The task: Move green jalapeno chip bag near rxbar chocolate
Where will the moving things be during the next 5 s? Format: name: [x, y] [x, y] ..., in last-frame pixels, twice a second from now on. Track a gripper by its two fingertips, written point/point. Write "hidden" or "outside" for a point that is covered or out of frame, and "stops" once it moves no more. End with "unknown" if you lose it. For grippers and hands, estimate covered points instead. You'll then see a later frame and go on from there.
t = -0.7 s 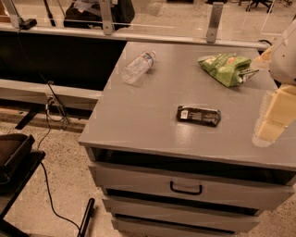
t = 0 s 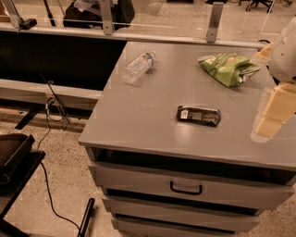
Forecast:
green jalapeno chip bag: [228, 69] [228, 69] [228, 69] [228, 69] [228, 69] [228, 69] [228, 69] [226, 69] [224, 69] [221, 69] [219, 79]
robot gripper with yellow fingers: [258, 138]/[251, 61] [248, 118]/[246, 50] [239, 102]/[243, 43] [230, 88]/[240, 40] [226, 85]/[238, 43] [225, 88]/[238, 51] [225, 87]/[235, 62] [225, 85]/[231, 71] [227, 80]/[230, 69] [230, 77]/[231, 65] [232, 88]/[232, 73]

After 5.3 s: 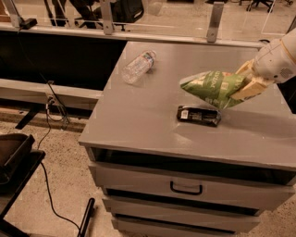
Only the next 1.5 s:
green jalapeno chip bag: [217, 89] [209, 101] [206, 105] [205, 105]
robot gripper with yellow fingers: [232, 97]/[231, 81] [226, 110]/[221, 88] [230, 118]/[220, 78] [236, 122]/[223, 66]

